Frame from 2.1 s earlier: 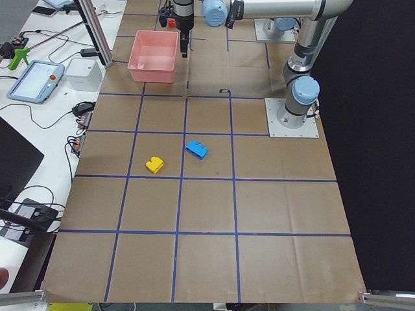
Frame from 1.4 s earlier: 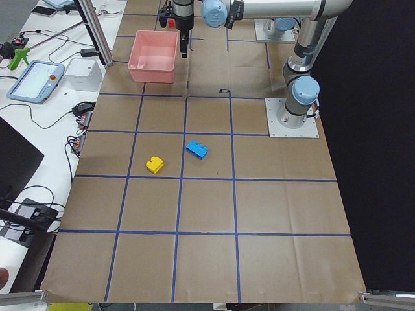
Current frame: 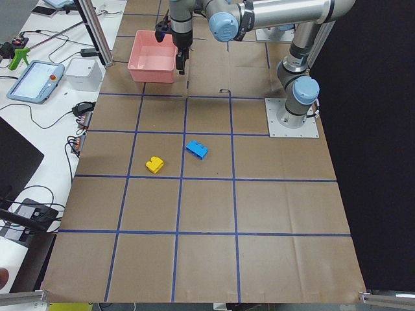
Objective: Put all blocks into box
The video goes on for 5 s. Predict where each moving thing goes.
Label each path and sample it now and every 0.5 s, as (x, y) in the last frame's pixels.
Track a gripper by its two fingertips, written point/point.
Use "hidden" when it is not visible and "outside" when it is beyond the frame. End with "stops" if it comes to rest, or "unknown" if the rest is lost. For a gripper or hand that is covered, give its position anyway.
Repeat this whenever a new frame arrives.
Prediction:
robot's left gripper: (182, 74)/(187, 60) (183, 108)/(189, 91) (184, 128)/(194, 111) (190, 132)/(201, 116) (189, 144)/(199, 130) (184, 154)/(195, 141) (187, 155)/(198, 143) (189, 155)/(201, 143) (191, 155)/(202, 144) (192, 155)/(200, 146) (191, 155)/(199, 146)
robot's right gripper: outside outside outside outside (205, 5)/outside (207, 9)/(204, 2) (210, 11)/(207, 4) (211, 13)/(208, 6) (211, 12)/(209, 7) (209, 6)/(208, 5) outside

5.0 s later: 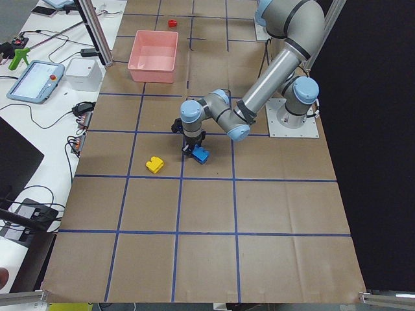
blue block: (198, 154) (187, 136) (176, 117) (170, 95) (154, 79) (144, 57) (147, 60) (153, 66) (155, 67) (157, 67) hidden
robot's left gripper: (191, 155)/(199, 147) (182, 146)/(189, 137) (167, 119)/(172, 109) (163, 101)/(164, 90) (148, 87)/(148, 76) (137, 65)/(136, 55) (145, 56)/(143, 48) (146, 58)/(144, 47) (140, 52)/(139, 39) (137, 67)/(139, 53) (135, 106)/(139, 89)
robot's right gripper: outside outside (171, 6)/(169, 6) (160, 33)/(157, 32) (163, 36)/(153, 34) (165, 23)/(153, 19) (173, 7)/(167, 2) (176, 10)/(173, 2) (173, 18)/(171, 9) (176, 25)/(174, 17) (176, 26)/(175, 19)

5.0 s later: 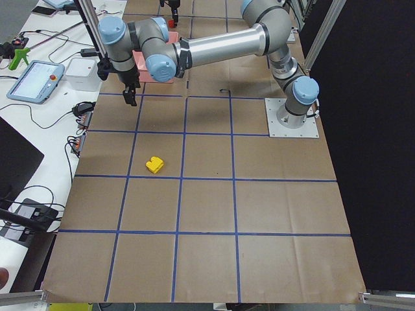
yellow block: (154, 165) (154, 165) (154, 165) (154, 165) (155, 165) (155, 165) (155, 166) (154, 158) (153, 147) (152, 136) (152, 103)
red block: (172, 23) (172, 23) (172, 23) (169, 11) (163, 25) (158, 41) (152, 57) (150, 59) stops
robot's left gripper: (135, 105)/(139, 88) (136, 138)/(137, 120) (148, 155)/(137, 139) (159, 158)/(144, 147) (162, 165)/(147, 155) (162, 171)/(148, 161) (162, 171)/(149, 162) (160, 170)/(150, 164) (158, 167)/(149, 160) (156, 141)/(147, 133) (154, 94)/(149, 85)
robot's right gripper: (176, 26)/(175, 19) (175, 26)/(173, 19) (175, 26)/(174, 22) (172, 16)/(172, 13) (170, 15)/(169, 13) (158, 36)/(156, 34) (153, 50)/(151, 48) (162, 42)/(158, 36) (173, 26)/(170, 18) (182, 15)/(180, 7) outside

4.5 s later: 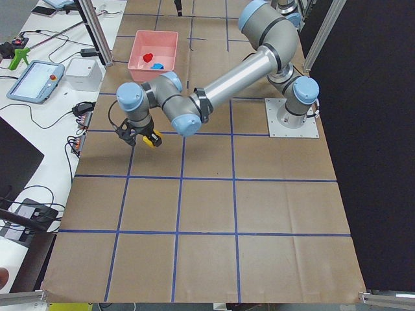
yellow block: (152, 138) (152, 105) (152, 73) (151, 51) (150, 60) (141, 64) stops
robot's left gripper: (156, 144)/(147, 136) (154, 97)/(149, 88) (155, 64)/(153, 55) (149, 58)/(149, 49) (148, 64)/(149, 56) (146, 60)/(147, 48) (143, 47)/(145, 33) (153, 55)/(155, 41) (175, 60)/(177, 47) (184, 55)/(185, 42) (187, 57)/(189, 44)
robot's right gripper: (181, 16)/(179, 8) outside outside outside outside outside (205, 1)/outside stops

